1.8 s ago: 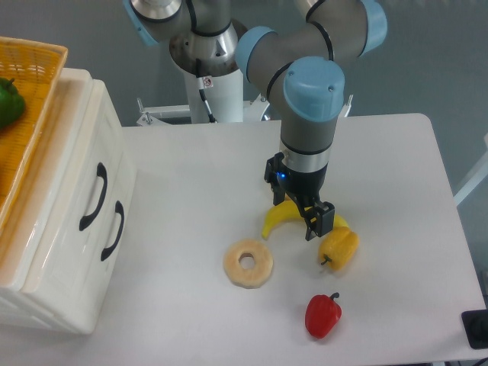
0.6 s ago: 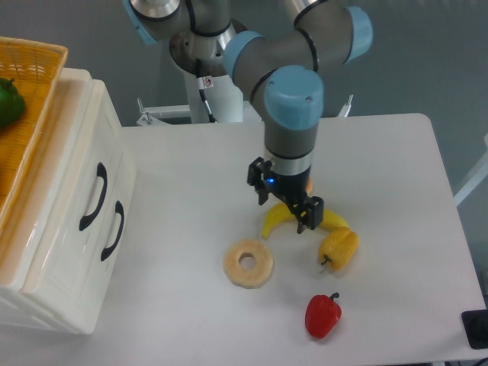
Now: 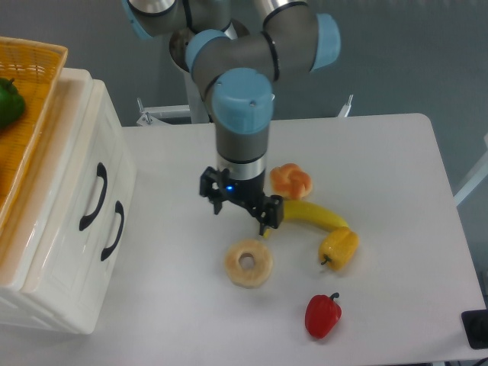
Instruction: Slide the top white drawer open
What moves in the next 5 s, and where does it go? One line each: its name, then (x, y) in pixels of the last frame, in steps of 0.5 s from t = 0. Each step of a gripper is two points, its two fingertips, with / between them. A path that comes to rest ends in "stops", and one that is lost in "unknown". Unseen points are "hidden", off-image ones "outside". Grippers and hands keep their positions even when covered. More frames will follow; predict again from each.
gripper: (260, 231)/(219, 212) (230, 231)/(185, 219) (204, 217)/(158, 207) (179, 214)/(132, 205) (169, 216)/(121, 205) (163, 216)/(114, 207) (159, 210)/(111, 201) (157, 208)/(108, 199) (149, 207)/(101, 197) (147, 207)/(98, 197) (144, 208)/(96, 197)

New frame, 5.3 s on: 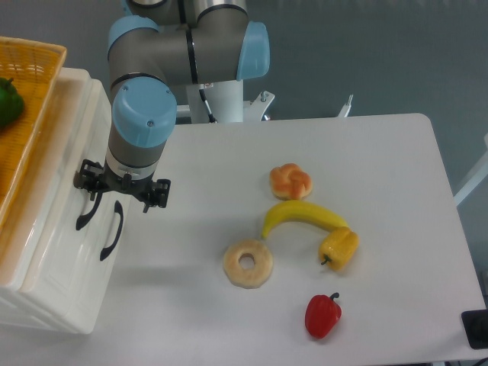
top white drawer: (30, 194) (30, 194) (33, 193) (36, 193) (40, 194) (49, 194) (56, 196) (68, 197) (84, 199) (97, 201) (102, 202)
gripper: (144, 208)/(96, 197) (145, 208)/(97, 197) (149, 207)/(101, 197) (154, 207)/(106, 197) (155, 208)/(107, 198) (168, 208)/(121, 198) (177, 209)/(129, 200) (189, 211)/(141, 202) (206, 213)/(158, 204) (221, 213)/(173, 205) (226, 215)/(178, 207)

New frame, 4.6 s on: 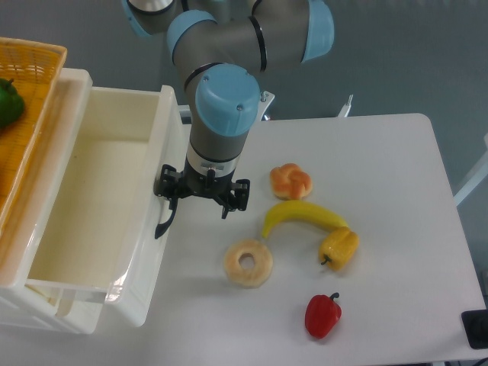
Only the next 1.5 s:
gripper: (222, 214)/(174, 206) (227, 215)/(179, 207) (232, 215)/(184, 208) (226, 218)/(178, 210)

